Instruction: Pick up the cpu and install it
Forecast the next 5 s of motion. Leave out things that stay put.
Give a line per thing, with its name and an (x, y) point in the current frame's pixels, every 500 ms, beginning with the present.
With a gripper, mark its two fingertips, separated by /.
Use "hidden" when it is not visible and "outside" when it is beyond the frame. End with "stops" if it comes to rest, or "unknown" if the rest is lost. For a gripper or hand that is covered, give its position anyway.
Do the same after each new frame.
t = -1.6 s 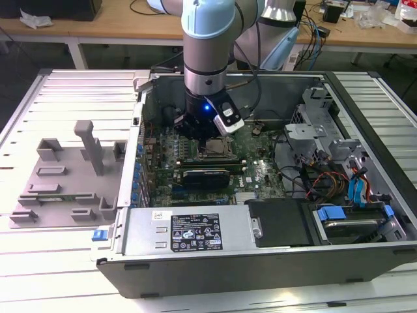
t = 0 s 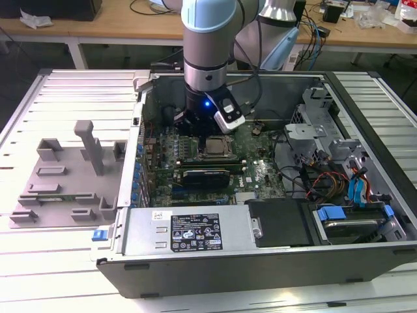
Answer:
gripper: (203, 146)/(202, 146) (203, 148)/(203, 148) (202, 148)/(202, 148) (202, 148)/(202, 148) (202, 146)/(202, 146) (202, 141)/(202, 141) (213, 141)/(213, 141) (216, 136)/(215, 136) stops

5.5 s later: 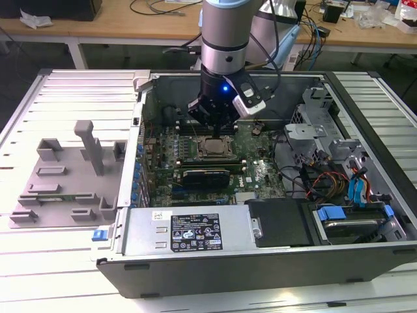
gripper: (216, 136)/(216, 136) (216, 134)/(216, 134) (217, 130)/(216, 130) (216, 129)/(216, 129) (209, 129)/(209, 129) (200, 129)/(200, 129) (190, 130)/(190, 130) (187, 128)/(186, 128) stops

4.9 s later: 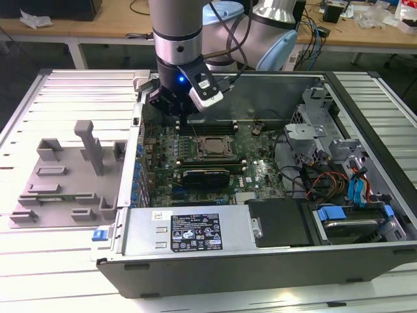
thin metal CPU socket locking lever: (194, 129) (194, 129) (194, 129) (194, 129) (196, 128) (200, 128) (205, 130) (210, 131) stops
gripper: (184, 126)/(184, 126) (184, 126)/(184, 126) (184, 122)/(183, 122) (183, 120)/(183, 120) (187, 121)/(187, 121) (199, 122)/(199, 122) (202, 122)/(202, 122) (203, 126)/(203, 126) (205, 128)/(204, 128) (209, 132)/(208, 132) (212, 131)/(211, 131)

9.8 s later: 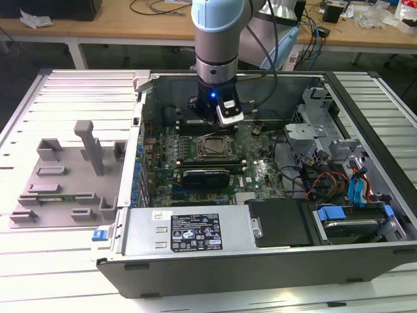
gripper: (217, 131)/(216, 131) (215, 131)/(215, 131) (215, 132)/(215, 132) (215, 134)/(215, 134) (215, 135)/(215, 135) (215, 135)/(215, 135) (217, 131)/(216, 131) (217, 134)/(216, 134) (217, 139)/(217, 139) (218, 147)/(217, 147) (218, 140)/(218, 140)

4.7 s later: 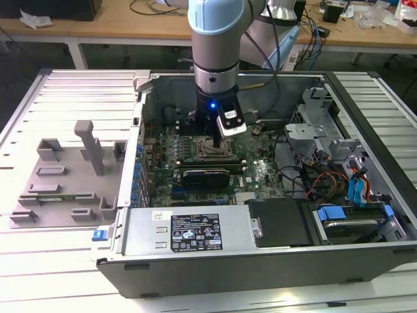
gripper: (218, 146)/(217, 146) (219, 136)/(219, 136) (219, 136)/(219, 136) (219, 136)/(219, 136) (219, 136)/(219, 136) (219, 136)/(219, 136) (219, 137)/(219, 136) (220, 137)/(219, 137) (219, 137)/(218, 137) (215, 140)/(215, 140) (215, 142)/(214, 142)

